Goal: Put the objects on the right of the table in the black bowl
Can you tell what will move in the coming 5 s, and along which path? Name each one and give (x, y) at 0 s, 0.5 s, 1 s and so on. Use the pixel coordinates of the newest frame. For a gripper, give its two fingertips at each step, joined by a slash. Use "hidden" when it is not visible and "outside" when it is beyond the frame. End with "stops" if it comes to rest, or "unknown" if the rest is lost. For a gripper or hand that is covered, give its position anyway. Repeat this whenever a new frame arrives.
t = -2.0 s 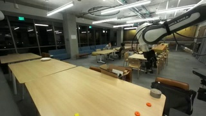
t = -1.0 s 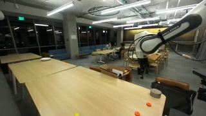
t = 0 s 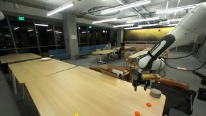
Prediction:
orange ring: (149, 104) (149, 104) (149, 104) (149, 104) (149, 104) (149, 104) (149, 104) (149, 104) (148, 104) (147, 103) (136, 97)
gripper: (145, 90)/(136, 91) (146, 97)/(136, 96) (149, 103)/(138, 100) (152, 106)/(141, 104) (154, 107)/(143, 104) (154, 107)/(143, 103) (154, 107)/(143, 103) (154, 107)/(143, 103) (150, 106)/(145, 104) (150, 106)/(145, 104) (139, 99)/(134, 98)

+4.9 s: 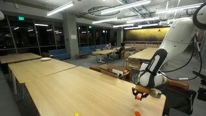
orange ring: (138, 98) (124, 90) (111, 88) (111, 94) (116, 106) hidden hidden hidden hidden hidden hidden
gripper: (141, 100)/(136, 99) (126, 91)/(122, 91) (113, 89)/(110, 89) (113, 95)/(111, 96) (119, 106)/(118, 108) outside outside outside outside outside outside

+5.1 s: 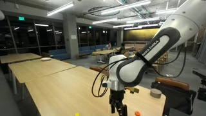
gripper: (113, 113)/outside (126, 95)/(129, 102) (131, 96)/(129, 103) (138, 98)/(134, 104) (137, 105)/(131, 110) (138, 109)/(131, 115) (141, 111)/outside (141, 111)/(132, 114) (142, 112)/(133, 115) (145, 113)/(135, 115) (145, 113)/(135, 115)

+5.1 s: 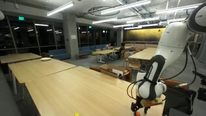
orange ring: (137, 113) (137, 113) (136, 112) (132, 109) (125, 111) (123, 114) hidden hidden hidden hidden hidden
gripper: (145, 113)/(135, 115) (143, 113)/(136, 115) (141, 113)/(137, 115) (134, 108)/(130, 110) (125, 109)/(123, 113) (123, 114)/outside outside outside outside outside (125, 101)/(125, 112)

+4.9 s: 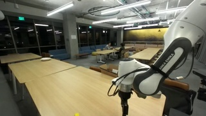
gripper: (122, 105)/outside (131, 99)/(129, 109) (138, 106)/(133, 115) (136, 109)/outside (139, 114)/outside (141, 115)/outside outside outside outside outside outside

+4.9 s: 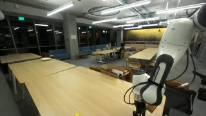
gripper: outside outside outside outside outside (135, 112)/(133, 115) (126, 110)/(126, 115) outside outside outside (120, 113)/outside

